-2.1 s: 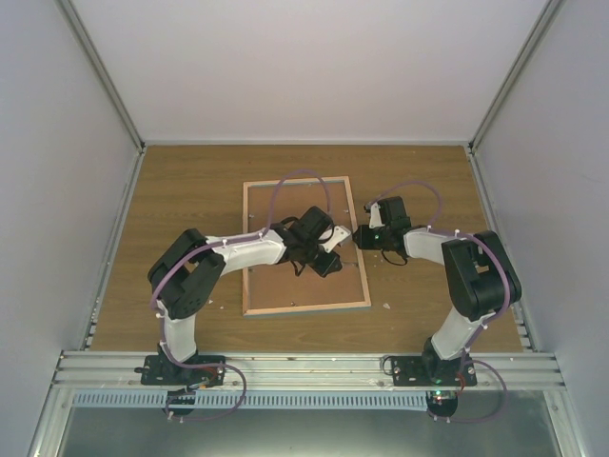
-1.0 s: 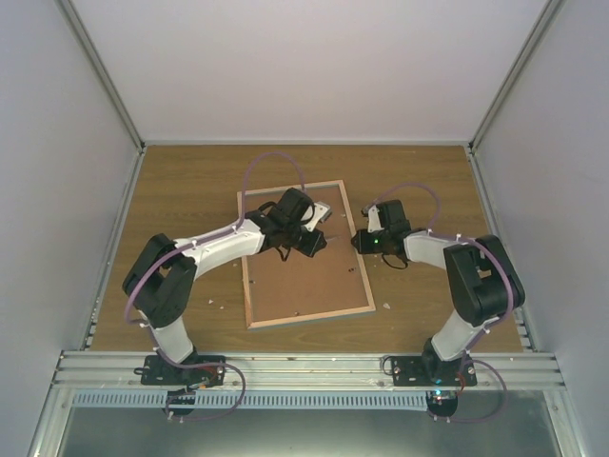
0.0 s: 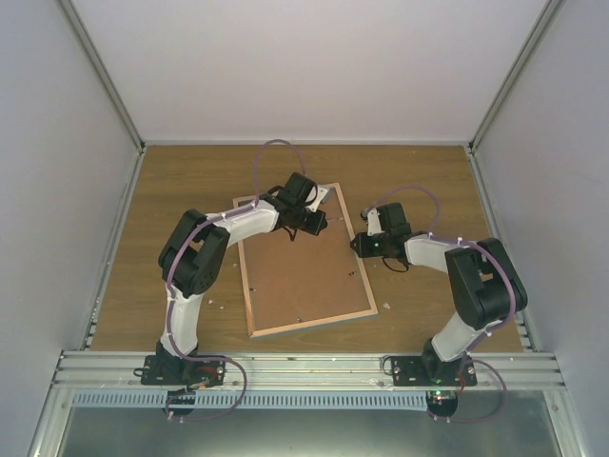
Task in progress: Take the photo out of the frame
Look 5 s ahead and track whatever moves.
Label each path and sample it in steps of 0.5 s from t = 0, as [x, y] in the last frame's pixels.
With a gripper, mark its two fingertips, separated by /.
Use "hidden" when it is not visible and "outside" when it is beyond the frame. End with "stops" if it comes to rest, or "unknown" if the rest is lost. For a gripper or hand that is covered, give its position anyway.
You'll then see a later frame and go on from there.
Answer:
thin screwdriver: [322, 222] [324, 221] [324, 221] [324, 222] [322, 225] [322, 226] [322, 225] [324, 223] [319, 218] [308, 222] [292, 219]
robot's left gripper: [323, 224]/[327, 225] [326, 223]/[329, 225] [326, 224]/[329, 226] [325, 225]/[328, 227] [324, 228]/[327, 229] [321, 224]/[324, 226] [323, 228]/[327, 229] [325, 224]/[329, 226] [322, 219]/[326, 220] [309, 224]/[313, 225] [292, 224]/[296, 224]
robot's right gripper: [351, 245]/[356, 245] [351, 245]/[355, 245] [351, 245]/[356, 245] [351, 246]/[355, 245] [351, 246]/[355, 245] [352, 243]/[357, 243] [353, 243]/[357, 243] [352, 243]/[356, 243] [352, 243]/[356, 243] [354, 242]/[358, 242] [372, 252]/[376, 253]

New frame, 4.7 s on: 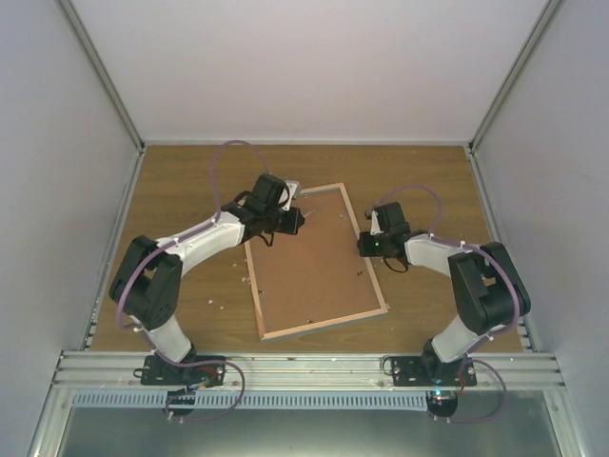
wooden picture frame: [306, 257] [313, 259] [316, 260] [316, 260] [316, 260] [316, 260] [296, 248] [293, 241] [289, 236] [274, 248] [274, 248]
thin screwdriver: [300, 219] [285, 220] [273, 219] [272, 222] [273, 226] [273, 228] [274, 228] [281, 236] [289, 243] [302, 253] [312, 254]
robot's left gripper: [300, 220]/[304, 221] [286, 227]/[290, 227] [270, 220]/[274, 220] [270, 223]/[274, 224] [271, 229]/[275, 229] [271, 231]/[275, 231] [272, 231]/[276, 232] [273, 232]/[277, 233] [291, 247]/[294, 248] [302, 255]/[305, 256] [315, 255]/[318, 256]
robot's right gripper: [360, 243]/[364, 243] [375, 260]/[381, 262] [355, 227]/[374, 225] [332, 203]/[346, 193] [329, 197]/[340, 187] [331, 199]/[339, 192] [337, 196]/[340, 194] [361, 203]/[364, 202] [358, 228]/[362, 228] [343, 251]/[352, 252] [341, 231]/[351, 232]

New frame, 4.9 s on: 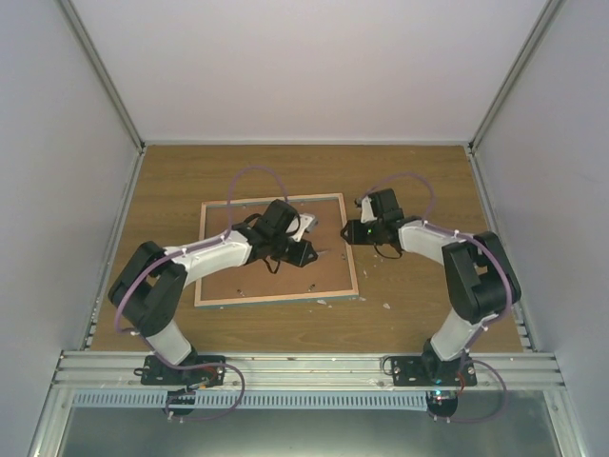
wooden picture frame: [274, 248] [274, 248] [274, 248] [274, 248] [283, 249] [292, 249] [294, 249] [294, 249] [293, 248] [287, 243] [279, 244]
thin screwdriver: [312, 254] [314, 255] [317, 256] [318, 255] [301, 247] [284, 239] [278, 235] stops
robot's left gripper: [313, 256]/[316, 257] [323, 257]/[326, 258] [325, 260]/[328, 261] [320, 258]/[323, 260] [301, 247]/[304, 248] [281, 239]/[284, 240] [275, 235]/[279, 236] stops
robot's right gripper: [342, 234]/[352, 234] [341, 232]/[349, 232] [342, 234]/[349, 234] [344, 234]/[349, 234] [365, 250]/[369, 252] [361, 253]/[371, 258] [347, 215]/[364, 211] [351, 212]/[364, 204] [355, 217]/[364, 210] [359, 215]/[360, 214] [343, 234]/[350, 231]

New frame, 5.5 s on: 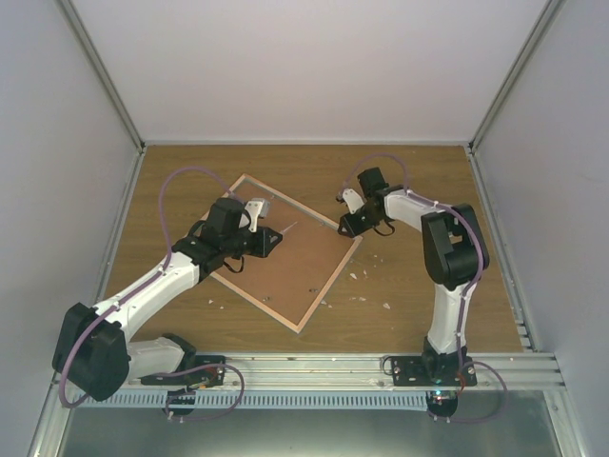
thin screwdriver: [279, 234] [281, 238] [290, 250] [295, 252] [299, 253] [302, 253] [309, 256] [316, 259] [319, 264] [322, 271] [314, 260]
robot's left gripper: [277, 236]/[280, 237] [278, 239]/[282, 239] [290, 252]/[294, 252] [295, 253]/[299, 254] [296, 255]/[300, 256] [301, 256]/[304, 257] [313, 259]/[316, 260] [318, 263]/[321, 264] [319, 265]/[322, 266] [323, 273]/[325, 275] [315, 263]/[318, 264]
robot's right gripper: [340, 232]/[347, 229] [342, 236]/[347, 234] [341, 261]/[346, 261] [332, 250]/[343, 248] [316, 220]/[327, 218] [318, 221]/[323, 221] [325, 230]/[329, 230] stops

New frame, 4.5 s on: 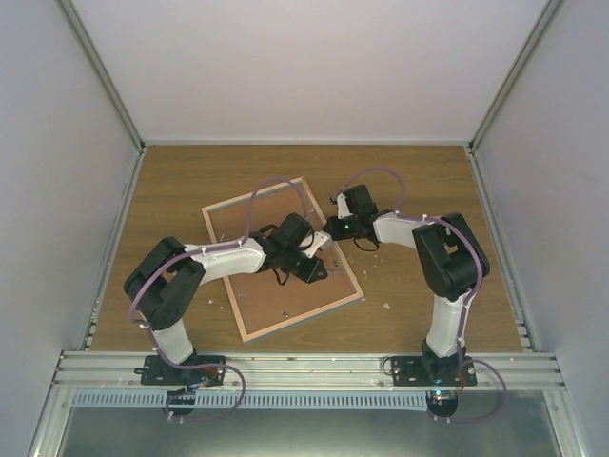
wooden picture frame: [278, 254] [279, 254] [286, 262] stops
thin screwdriver: [323, 271] [313, 259] [297, 248] [301, 227] [304, 225] [307, 227] [311, 229] [309, 229] [308, 225] [306, 224] [304, 223]
robot's left gripper: [323, 274]/[326, 276] [313, 262]/[316, 263] [296, 248]/[299, 249] [300, 227]/[304, 227] [304, 229]/[308, 229] [308, 228]/[311, 229] [312, 233]/[315, 234] [308, 232]/[312, 233] [309, 230]/[312, 231] [308, 227]/[311, 227] [303, 225]/[307, 225]
robot's right gripper: [325, 230]/[329, 230] [327, 230]/[332, 230] [336, 241]/[341, 241] [336, 243]/[341, 243] [336, 243]/[340, 242] [335, 242]/[340, 242] [335, 242]/[340, 242] [336, 242]/[340, 242] [336, 242]/[340, 242] [336, 242]/[340, 242] [342, 243]/[347, 243]

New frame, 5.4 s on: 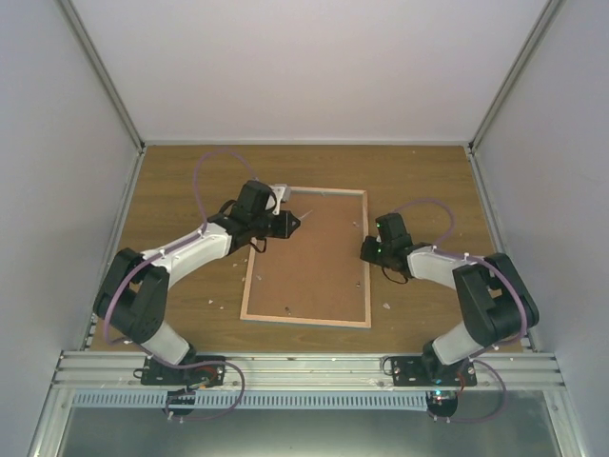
wooden picture frame: [309, 254] [308, 255] [308, 255] [308, 255] [308, 256] [308, 258] [307, 259] [301, 253] [292, 237] [283, 233] [273, 238]
thin screwdriver: [296, 221] [278, 226] [270, 223] [269, 225] [269, 229] [270, 231] [272, 234] [272, 235] [272, 235] [274, 237] [276, 239]
robot's left gripper: [295, 222]/[298, 223] [276, 229]/[280, 229] [267, 224]/[271, 224] [267, 228]/[270, 228] [267, 231]/[271, 232] [268, 233]/[272, 233] [270, 237]/[273, 237] stops
robot's right gripper: [363, 249]/[368, 250] [358, 252]/[373, 254] [347, 205]/[366, 198] [340, 197]/[353, 185] [344, 198]/[353, 189] [352, 197]/[356, 194] [360, 201]/[369, 196] [356, 201]/[363, 196] [361, 200]/[365, 198] [362, 226]/[369, 225] [352, 247]/[361, 244]

